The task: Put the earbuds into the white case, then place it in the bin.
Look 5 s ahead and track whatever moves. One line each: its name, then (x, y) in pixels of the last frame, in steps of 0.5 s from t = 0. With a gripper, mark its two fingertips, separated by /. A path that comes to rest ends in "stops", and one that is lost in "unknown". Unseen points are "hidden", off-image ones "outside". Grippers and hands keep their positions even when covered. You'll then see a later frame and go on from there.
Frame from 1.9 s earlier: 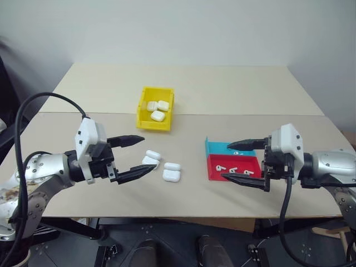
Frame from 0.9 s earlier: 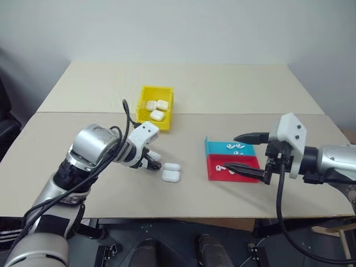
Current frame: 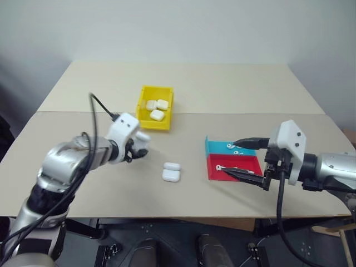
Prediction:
white earbud case: (140, 141) (176, 123) (188, 125) (189, 129) (189, 134) (189, 139) (196, 131) (205, 122) (211, 118) (210, 121) (209, 122)
white earbud: (221, 168) (221, 168) (221, 168) (221, 168) (221, 168) (221, 168) hidden hidden (220, 95) (212, 98) (208, 102)
left gripper: (133, 140)/(148, 151) (173, 121)/(187, 139) (185, 121)/(199, 144) (186, 123)/(200, 149) (187, 126)/(200, 155) (187, 130)/(199, 161) (194, 124)/(207, 154) (202, 117)/(217, 145) (208, 114)/(223, 141) (207, 117)/(222, 144) (206, 118)/(221, 144)
right gripper: (233, 144)/(221, 169) (236, 144)/(229, 169) (229, 150)/(226, 175) (225, 154)/(223, 175) (222, 158)/(221, 174) (219, 162)/(219, 174) (221, 139)/(219, 144) (222, 105)/(219, 111) (221, 84)/(216, 90) (212, 86)/(208, 93) (209, 91)/(205, 98)

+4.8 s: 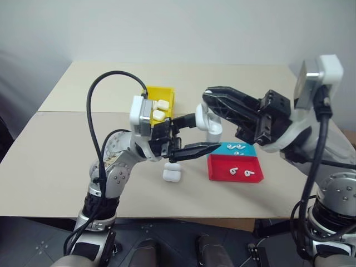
white earbud case: (209, 122) (209, 122) (208, 121) (199, 121) (190, 121) (187, 123) stops
white earbud: (207, 100) (210, 107) (211, 114) (202, 114) (192, 114) (189, 115) stops
white earbud: (231, 147) (231, 147) (231, 147) (231, 147) (231, 147) (231, 147) (229, 147) (227, 146) (226, 147) (225, 145) (225, 130)
left gripper: (206, 118)/(221, 145) (206, 118)/(221, 144) (205, 117)/(219, 143) (196, 117)/(210, 142) (187, 118)/(201, 142) (184, 119)/(199, 144) stops
right gripper: (207, 88)/(202, 95) (215, 100)/(211, 105) (225, 115)/(222, 119) (230, 128)/(229, 133) (235, 140)/(236, 148) (234, 142)/(236, 150) (230, 144)/(233, 151) (227, 144)/(230, 151) (226, 144)/(229, 151) (224, 143)/(225, 148) (224, 128)/(223, 133)

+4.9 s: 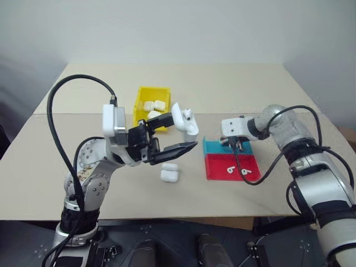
white earbud case: (185, 122) (189, 118) (190, 118) (191, 117) (195, 120) (200, 123) (201, 125) (201, 125) (154, 93) (159, 105) (161, 113)
white earbud: (187, 113) (192, 110) (193, 109) (194, 108) (198, 112) (202, 116) (204, 118) hidden hidden hidden hidden
white earbud: (224, 140) (231, 91) (216, 100) (196, 113) (201, 119) (205, 125) (207, 129) hidden hidden hidden hidden
left gripper: (182, 117)/(198, 142) (186, 114)/(201, 140) (188, 114)/(203, 139) (189, 113)/(204, 139) (193, 116)/(206, 140) (197, 118)/(209, 141) (199, 121)/(210, 143) (199, 118)/(207, 142) (146, 93)/(163, 100) (146, 100)/(162, 102) (140, 107)/(156, 107)
right gripper: (222, 139)/(222, 144) (232, 85)/(228, 92) (216, 93)/(212, 101) (196, 108)/(192, 116) (192, 96)/(190, 102) (187, 84)/(187, 87) (180, 109)/(180, 112) (203, 101)/(203, 104) (222, 113)/(221, 116) (219, 112)/(218, 115) (215, 120)/(214, 122)

